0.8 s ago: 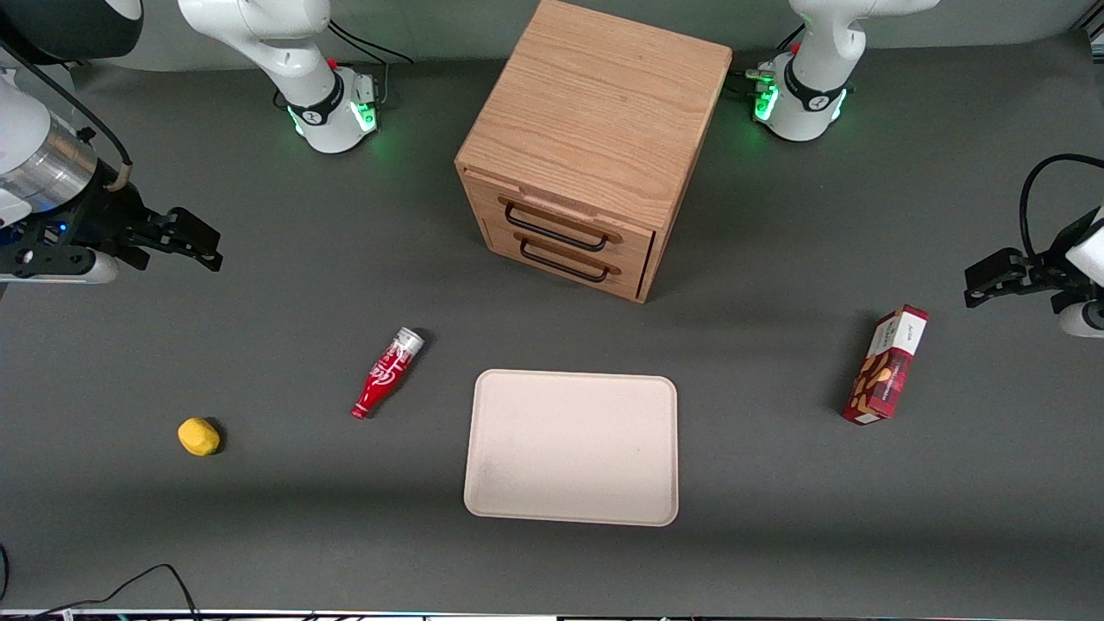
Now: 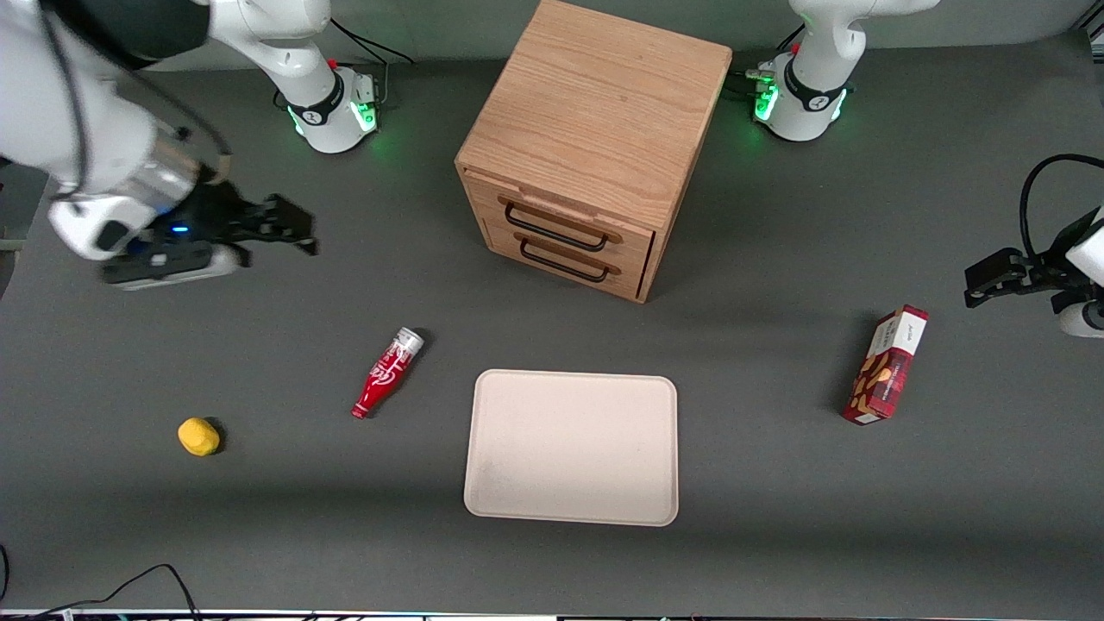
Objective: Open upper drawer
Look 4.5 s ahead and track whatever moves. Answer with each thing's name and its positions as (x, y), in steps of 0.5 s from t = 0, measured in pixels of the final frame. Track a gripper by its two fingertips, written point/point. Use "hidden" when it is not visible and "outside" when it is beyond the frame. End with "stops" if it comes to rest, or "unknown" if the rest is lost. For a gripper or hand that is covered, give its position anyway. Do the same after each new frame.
wooden upper drawer with black handle: (586, 157) (586, 157) (586, 157) (584, 163) (579, 177) (573, 190) (559, 226) (545, 263) (536, 284) (535, 286)
left gripper: (316, 252)/(312, 224) (413, 246)/(412, 224) (510, 240)/(512, 223) (559, 243)/(562, 229) (550, 258)/(554, 244) (542, 273)/(546, 259) (520, 311)/(522, 296) (496, 350)/(498, 335) (478, 372)/(479, 356) (446, 351)/(450, 333)

